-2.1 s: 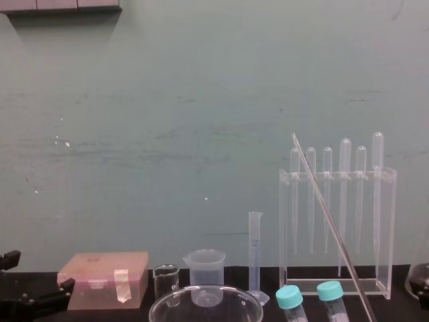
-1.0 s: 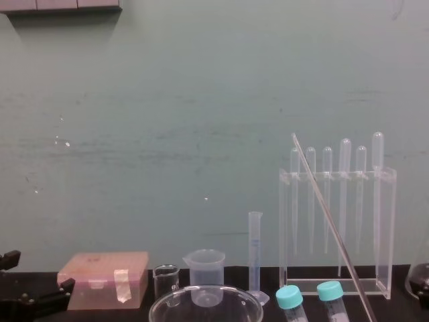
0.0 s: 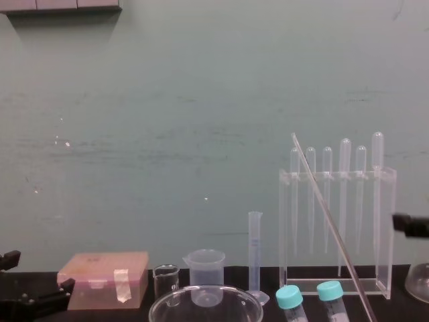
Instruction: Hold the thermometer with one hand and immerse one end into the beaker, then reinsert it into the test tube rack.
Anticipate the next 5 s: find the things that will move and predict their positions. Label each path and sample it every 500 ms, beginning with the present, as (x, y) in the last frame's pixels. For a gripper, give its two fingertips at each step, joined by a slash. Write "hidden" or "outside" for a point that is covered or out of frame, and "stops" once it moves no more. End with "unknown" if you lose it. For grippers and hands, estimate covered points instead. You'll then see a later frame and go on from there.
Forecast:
glass thermometer with red bulb: (342, 250) (342, 250) (342, 250) (342, 250) (342, 250) (341, 250) (340, 244) (350, 210) (363, 113) (303, 44) (191, 93)
right black gripper: (408, 227)/(395, 222) (324, 170)/(342, 168) (293, 182)/(317, 179) (277, 193)/(305, 188) (281, 193)/(305, 188) (290, 191)/(303, 188) (298, 182)/(302, 180) (318, 134)/(322, 133) (345, 80)/(349, 81) outside outside

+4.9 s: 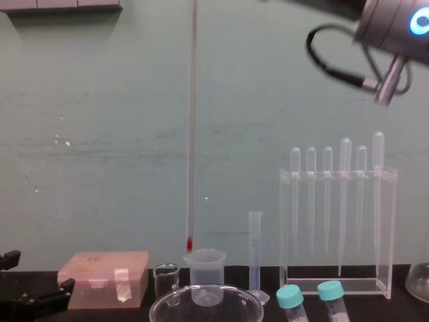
glass thermometer with red bulb: (192, 75) (187, 166) (194, 217) (194, 225) (196, 223) (197, 220) (198, 221) stops
right black gripper: outside (160, 76)/(166, 76) (165, 146)/(170, 144) (166, 157)/(171, 154) (167, 155)/(172, 152) (168, 153)/(173, 150) (168, 153)/(173, 151) (169, 155)/(173, 152) stops

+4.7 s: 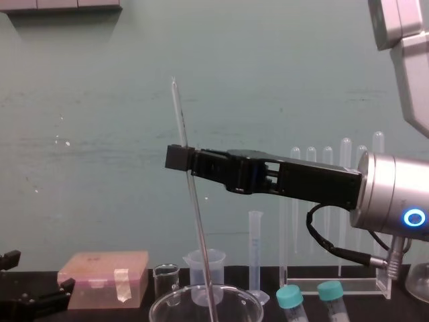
glass thermometer with red bulb: (198, 224) (198, 224) (198, 224) (198, 223) (198, 224) (198, 225) (199, 202) (200, 162) (283, 5) (369, 86) (385, 156)
right black gripper: (169, 157)/(174, 154) (169, 157)/(173, 154) (168, 157)/(173, 154) (168, 156)/(173, 154) (169, 157)/(173, 155) (169, 159)/(174, 156) (170, 126)/(175, 125) (172, 72)/(178, 72) outside (368, 30)/(373, 31) (361, 65)/(366, 65)

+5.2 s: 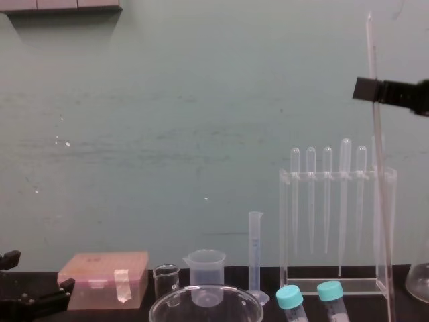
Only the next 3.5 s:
glass thermometer with red bulb: (381, 172) (376, 209) (368, 233) (357, 240) (346, 246) (339, 250) stops
right black gripper: (357, 89)/(361, 89) (347, 135)/(352, 134) (339, 164)/(347, 161) (333, 167)/(348, 161) (327, 170)/(350, 162) (323, 170)/(353, 160) (417, 231)/(407, 223) (425, 270)/(415, 260)

